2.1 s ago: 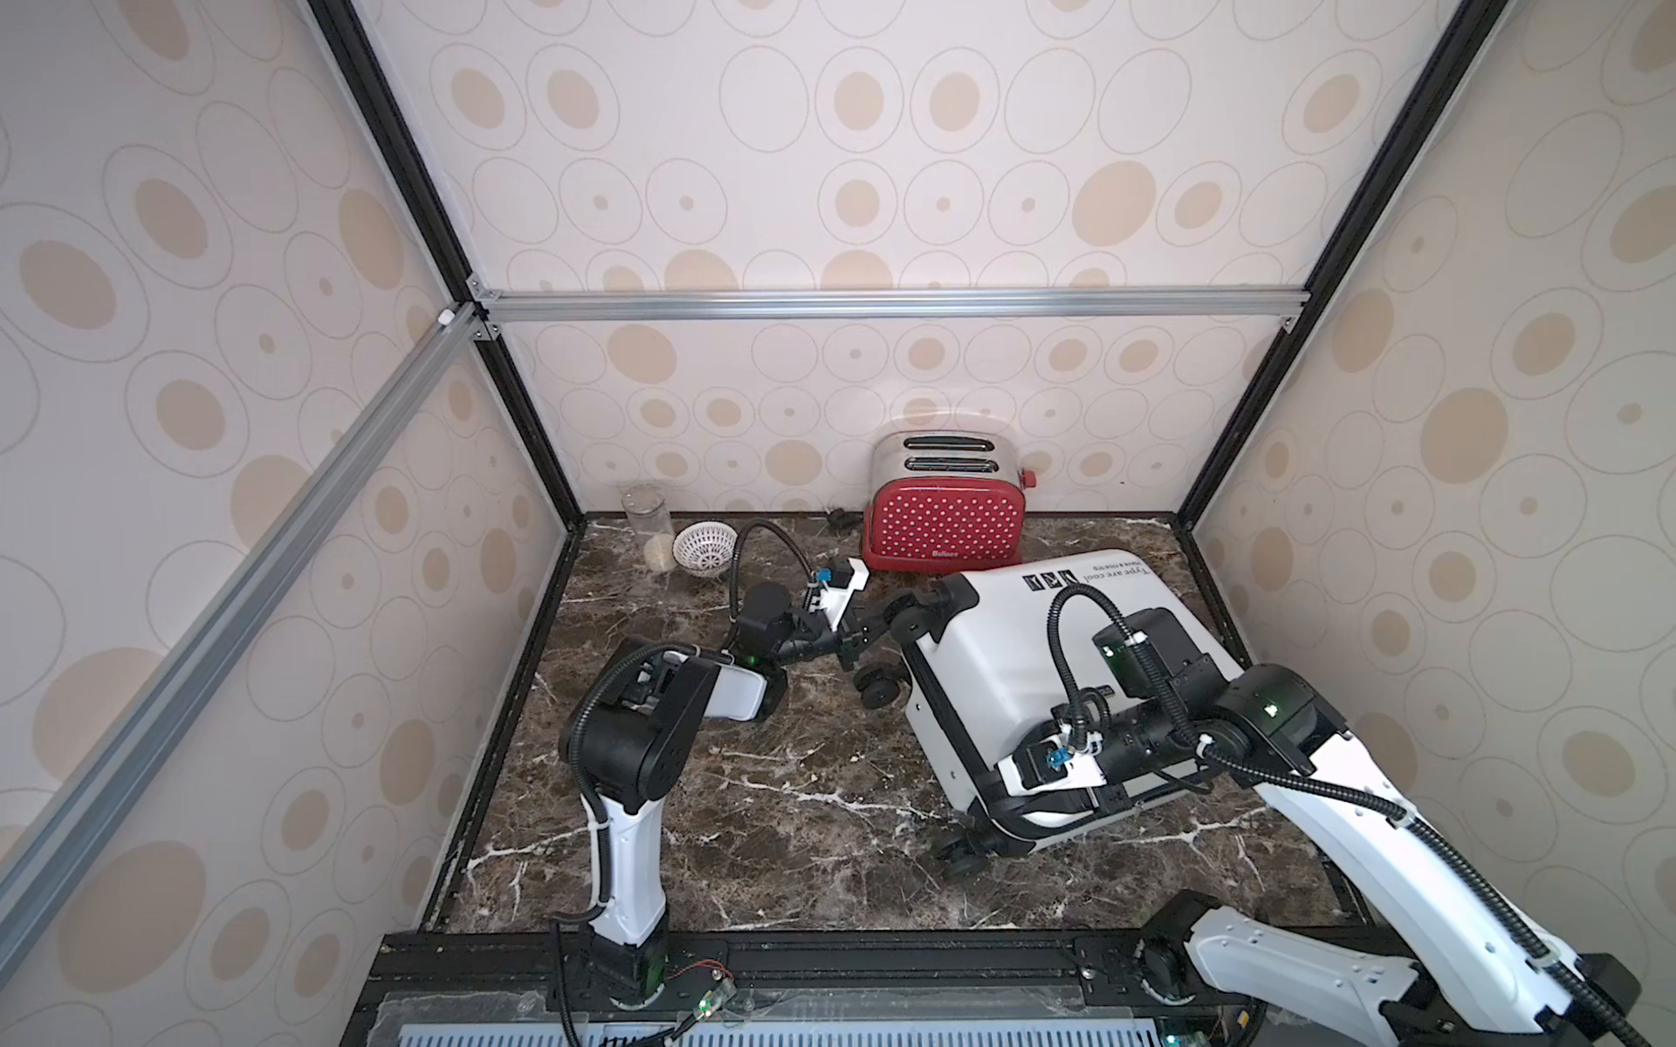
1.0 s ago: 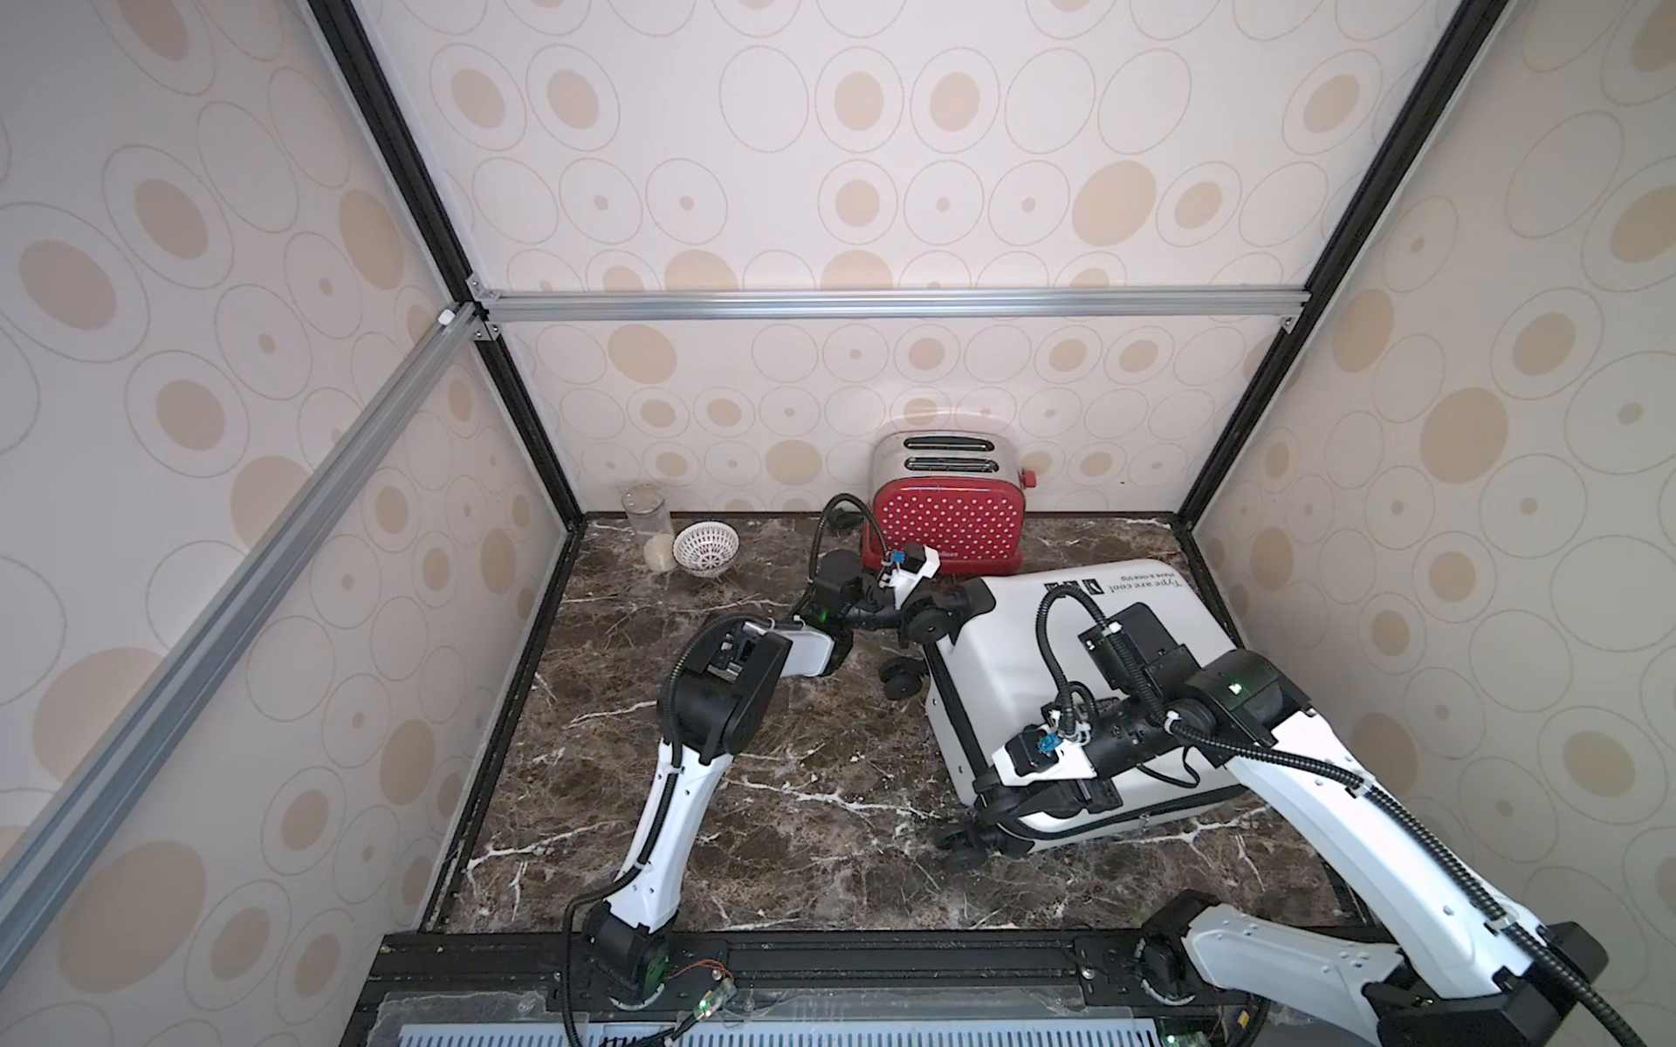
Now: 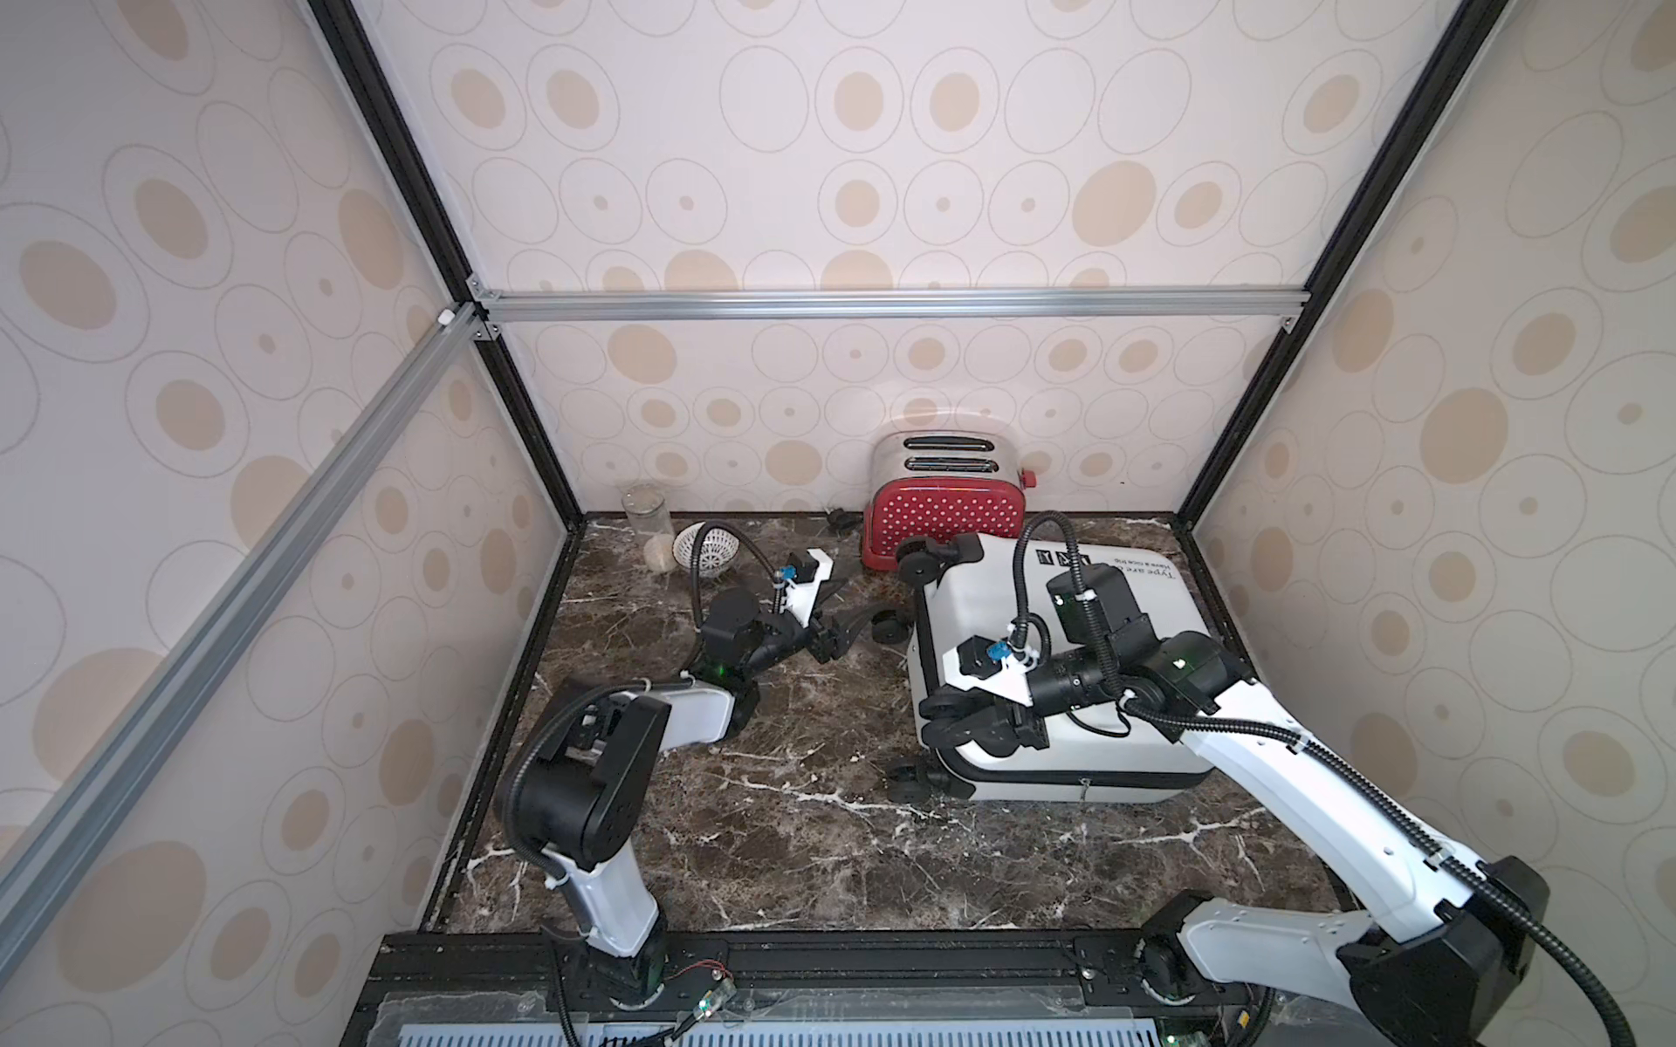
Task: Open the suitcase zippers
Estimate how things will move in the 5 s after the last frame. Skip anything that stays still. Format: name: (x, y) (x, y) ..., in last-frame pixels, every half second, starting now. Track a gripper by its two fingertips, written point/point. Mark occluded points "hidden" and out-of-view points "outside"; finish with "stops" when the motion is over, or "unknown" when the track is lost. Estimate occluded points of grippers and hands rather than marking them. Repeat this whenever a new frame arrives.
white hard-shell suitcase: (1053, 670) (1038, 656) (1007, 646) (1001, 644) (1003, 643) (1006, 641) (969, 626) stops
left gripper: (862, 623)/(846, 652) (860, 680)/(841, 709) (842, 711)/(823, 740) (881, 703)/(865, 742) (901, 705)/(890, 746) (917, 696)/(904, 730) (888, 675)/(877, 704) stops
right gripper: (922, 707)/(930, 738) (889, 683)/(894, 713) (853, 687)/(858, 717) (967, 716)/(961, 761) (1021, 772)/(1013, 785) (1021, 759)/(1011, 770) (1003, 770)/(993, 783) (998, 741)/(990, 751) (993, 722)/(985, 728) stops

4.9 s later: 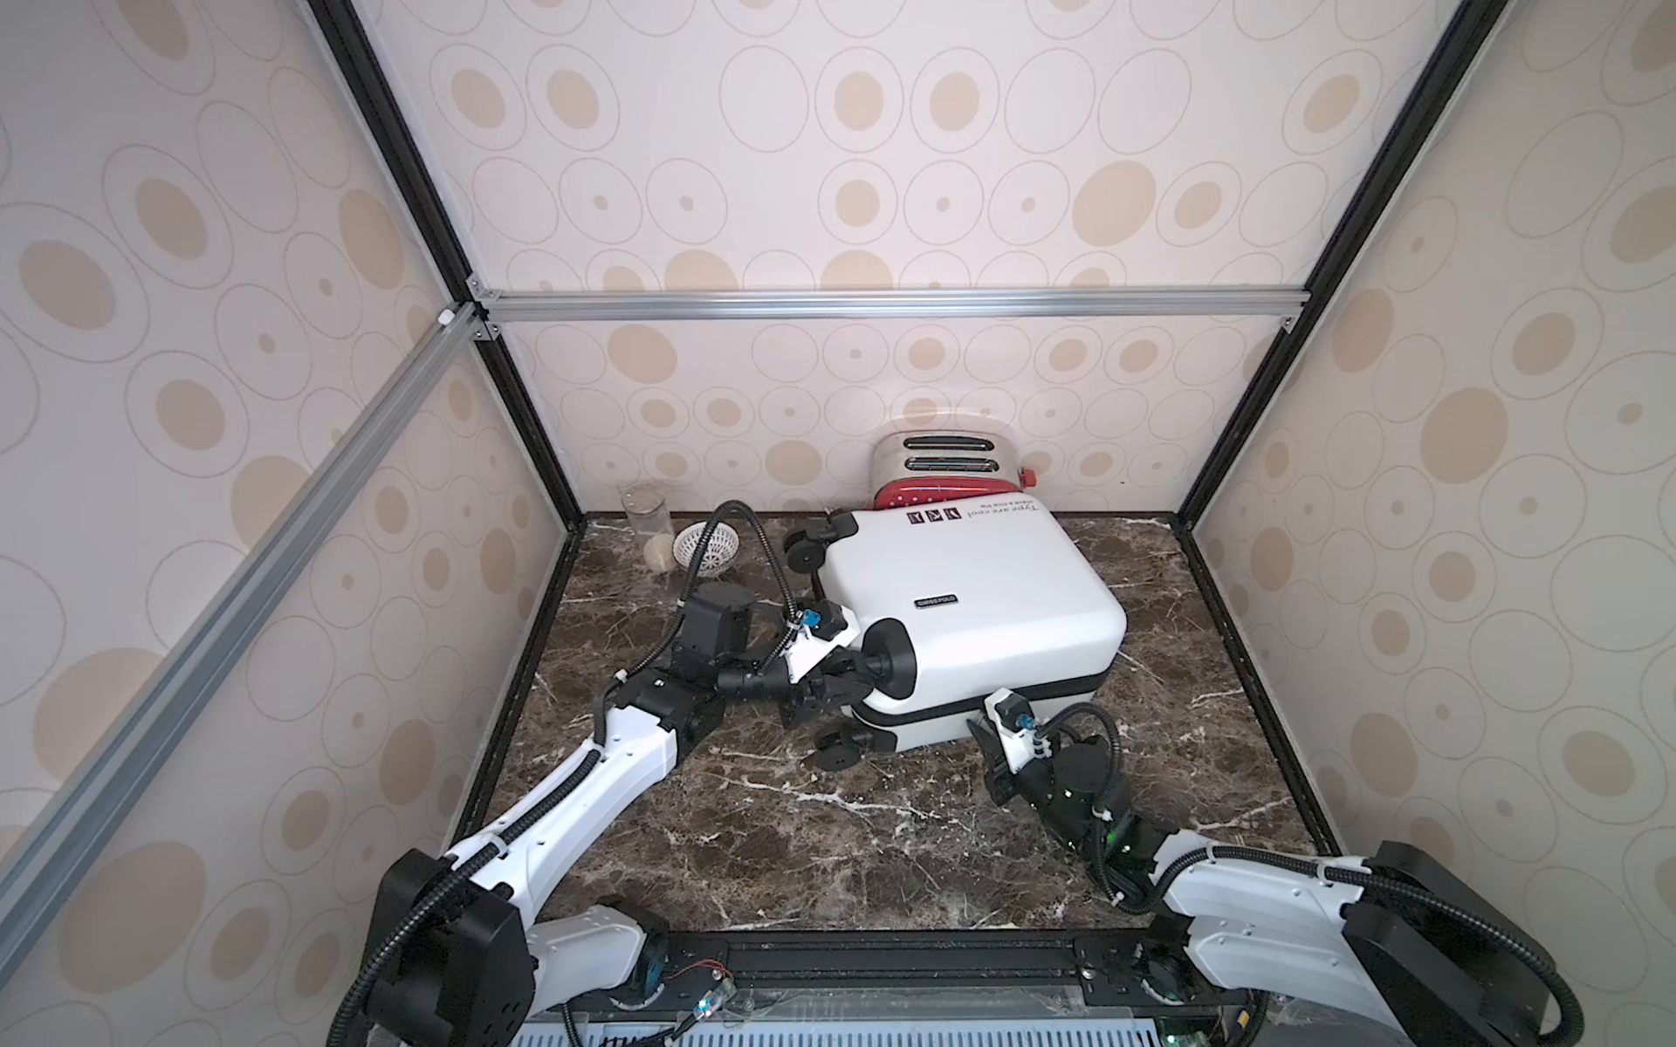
white hard-shell suitcase: (966, 623) (966, 623) (923, 630) (899, 632) (886, 634) (874, 638) (872, 642) (864, 650) (870, 652) (860, 655) (852, 658)
left gripper: (888, 665)/(877, 694) (888, 665)/(877, 694) (846, 660)/(836, 685) (826, 675)/(814, 700) (814, 688)/(801, 714) (801, 699)/(788, 725) (788, 686)/(775, 712) (833, 634)/(814, 660) (927, 599)/(904, 626) (1000, 500)/(989, 523) (1008, 544)/(997, 567)
right gripper: (979, 717)/(969, 725) (1003, 715)/(995, 720) (1053, 686)/(1045, 696) (1056, 670)/(1048, 679) (1053, 662)/(1045, 670) (1040, 647)/(1034, 657) (1037, 658)/(1030, 668) (1023, 685)/(1017, 694) (1024, 681)/(1019, 688) (1017, 699)/(1011, 707) (1009, 705)/(1003, 713)

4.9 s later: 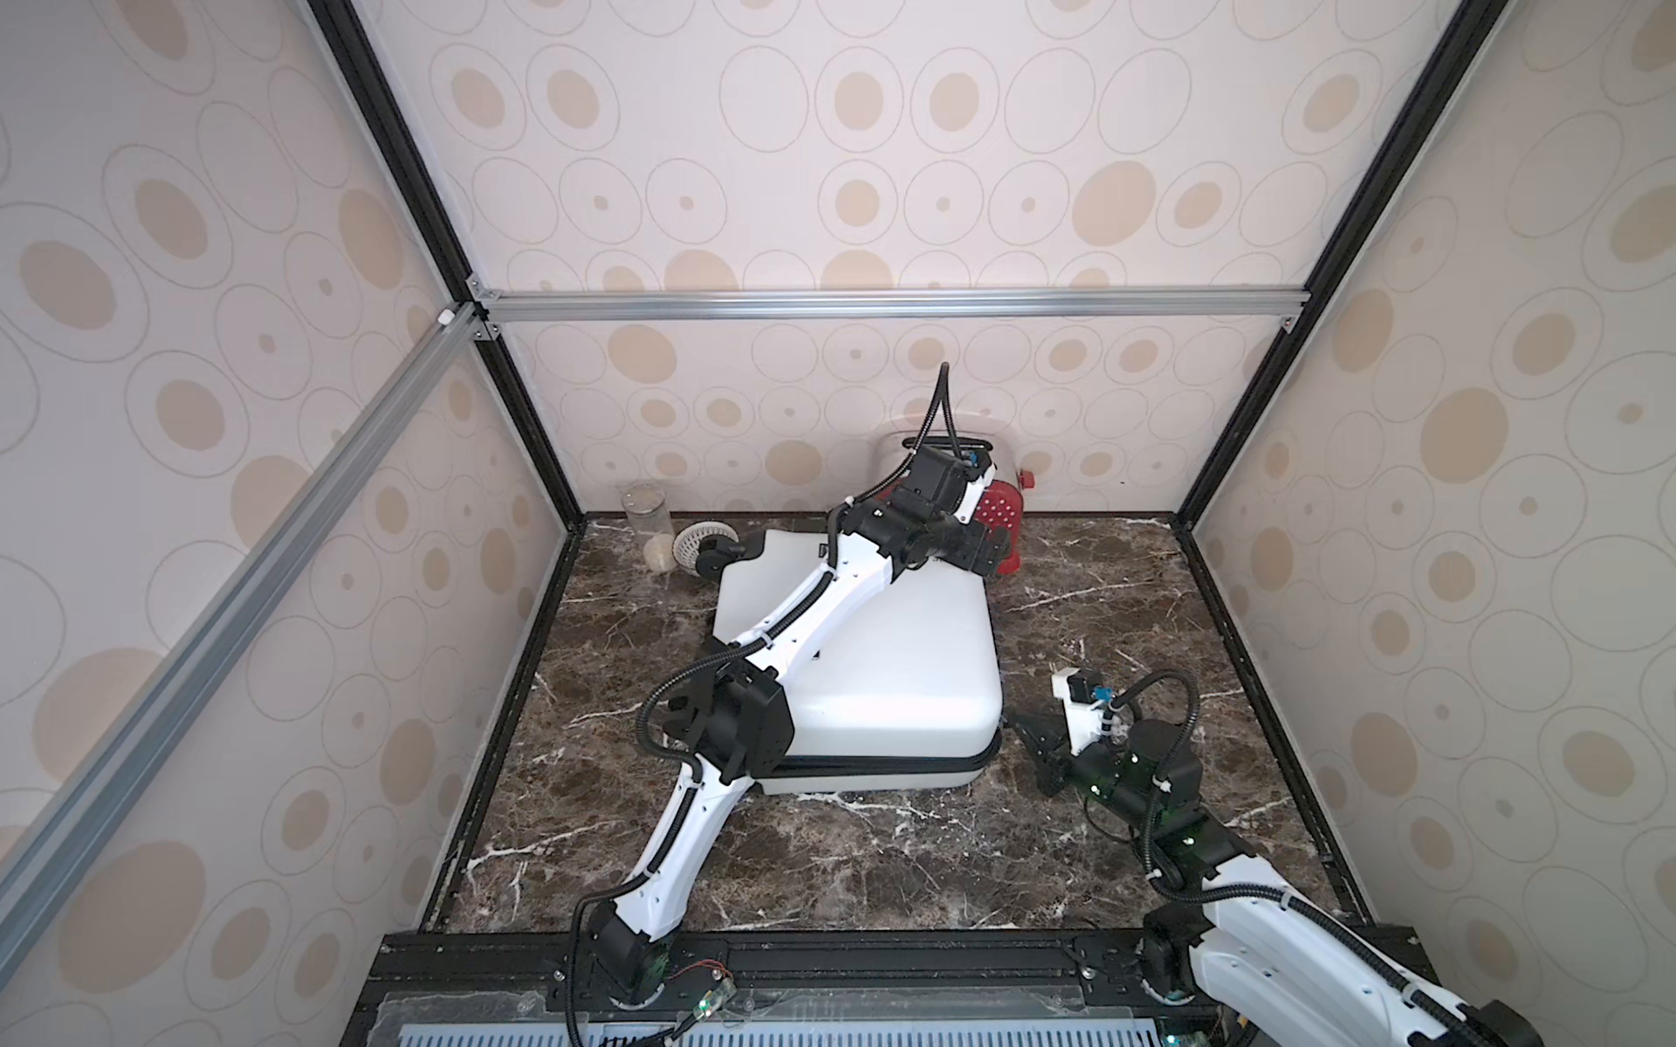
left gripper: (1008, 542)/(998, 565) (1006, 552)/(993, 573) (998, 560)/(985, 581) (993, 565)/(980, 584) (972, 593)/(958, 613) (834, 610)/(834, 643) (711, 644)/(724, 704) (714, 689)/(721, 721) (729, 674)/(722, 705) (739, 642)/(718, 682) (733, 659)/(717, 697)
right gripper: (1008, 712)/(1003, 720) (1011, 678)/(1006, 686) (998, 611)/(993, 618) (985, 574)/(979, 582) (969, 545)/(966, 555) (1031, 541)/(1014, 560) (1047, 634)/(1027, 655) (1001, 682)/(991, 697) (990, 681)/(973, 715) (990, 672)/(961, 732) (970, 665)/(937, 730)

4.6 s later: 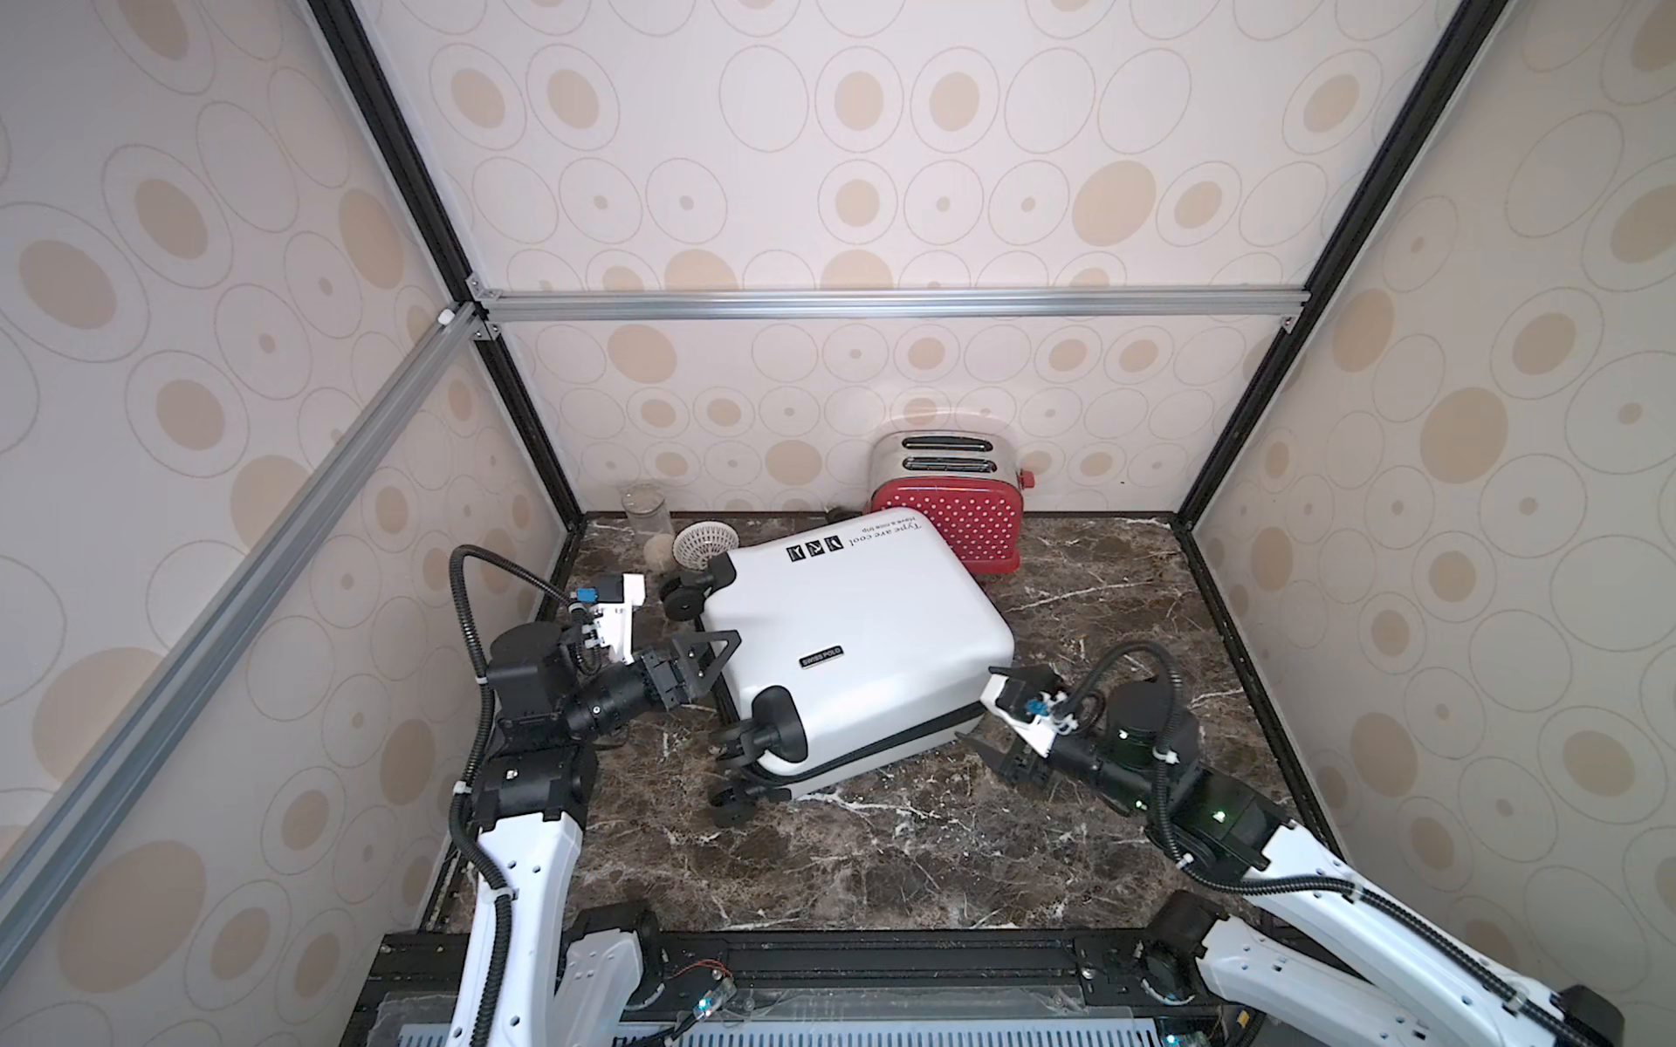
white hard-shell suitcase: (848, 652) (841, 646) (834, 640) (830, 636) (830, 636) (830, 636) (837, 631) (844, 627) (821, 603) stops
left gripper: (741, 636)/(717, 678) (731, 665)/(717, 702) (721, 694)/(716, 726) (712, 662)/(704, 704) (778, 712)/(754, 762) (783, 722)/(764, 767) (785, 667)/(769, 709) (788, 609)/(774, 646) (755, 555)/(739, 592) stops
right gripper: (990, 670)/(959, 736) (965, 664)/(931, 728) (940, 658)/(904, 721) (924, 654)/(888, 717) (927, 657)/(893, 717) (927, 657)/(893, 717) (947, 641)/(911, 697) (967, 624)/(931, 674) (942, 652)/(912, 704) (941, 658)/(929, 681) (945, 659)/(935, 677)

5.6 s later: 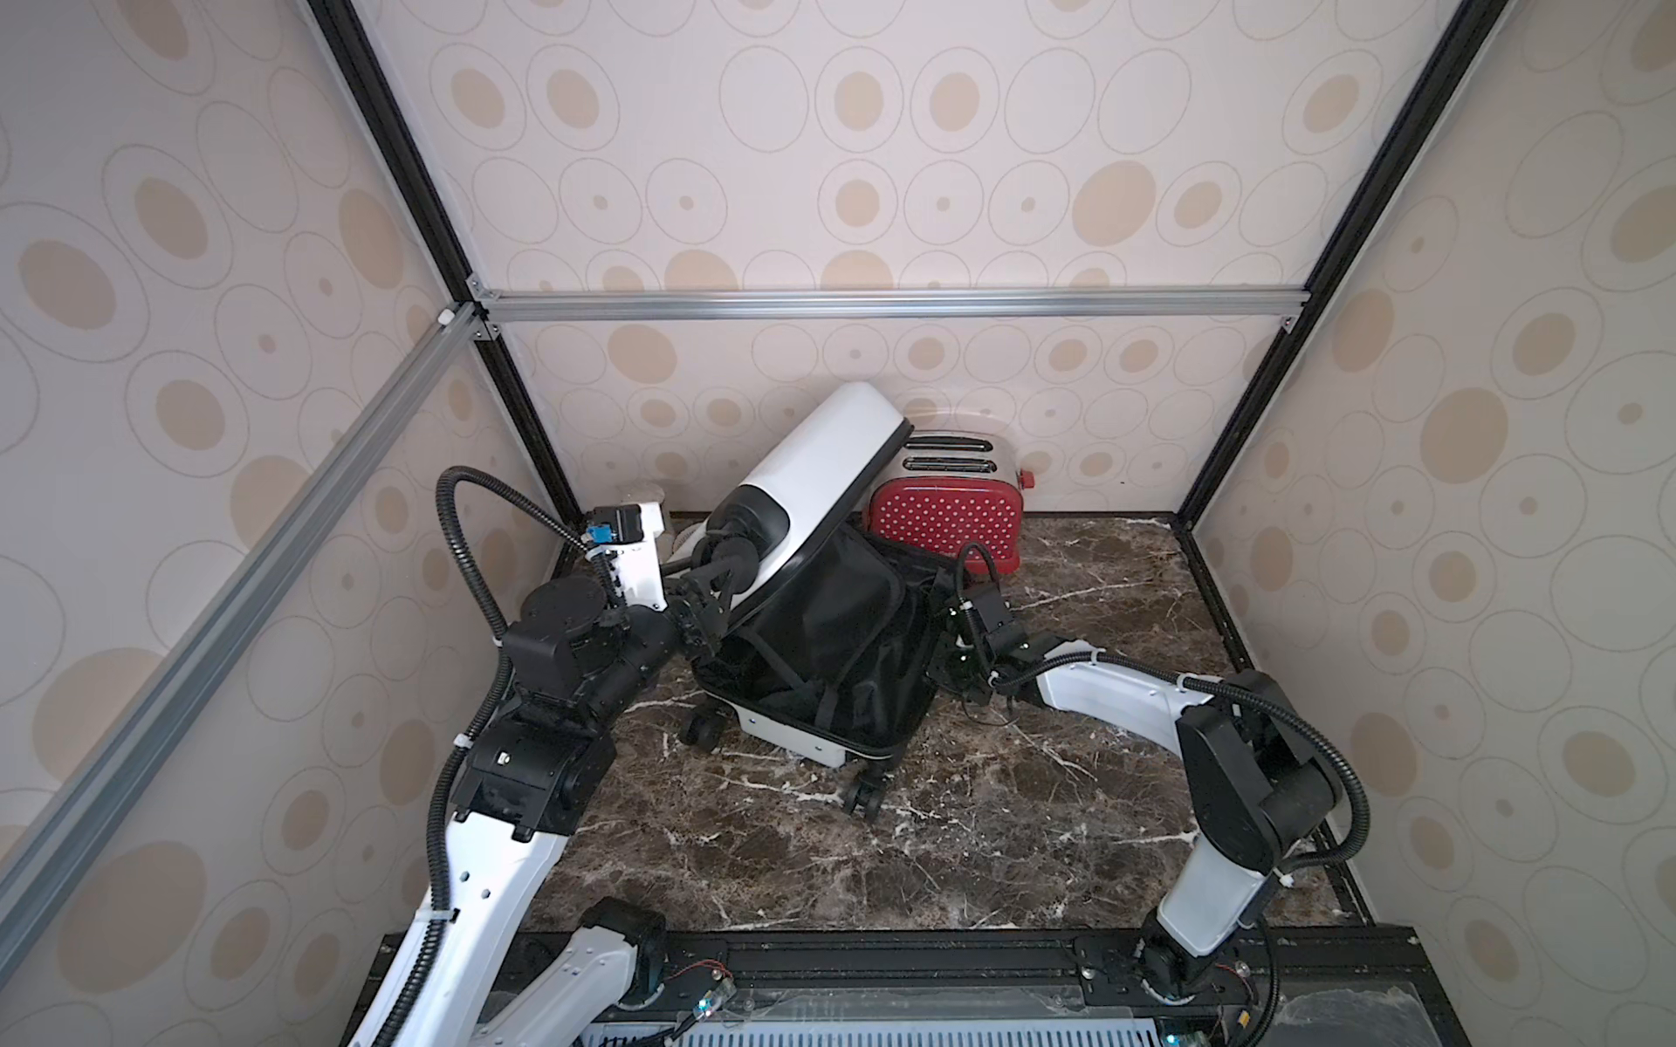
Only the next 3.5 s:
white hard-shell suitcase: (817, 602) (843, 632) (862, 660) (853, 677) (859, 688) (859, 688) (851, 679) (839, 669)
left gripper: (741, 555)/(733, 586) (677, 577)/(692, 599) (629, 660)/(657, 676) (598, 701)/(634, 724) (637, 674)/(674, 707) (663, 690)/(695, 707) (667, 664)/(695, 691) (668, 651)/(692, 683)
right gripper: (945, 652)/(938, 670) (1031, 683)/(1021, 703) (1092, 689)/(1081, 707) (1089, 665)/(1080, 684) (1096, 626)/(1088, 649) (1112, 648)/(1104, 674) (1096, 668)/(1092, 695) (1076, 670)/(1074, 693)

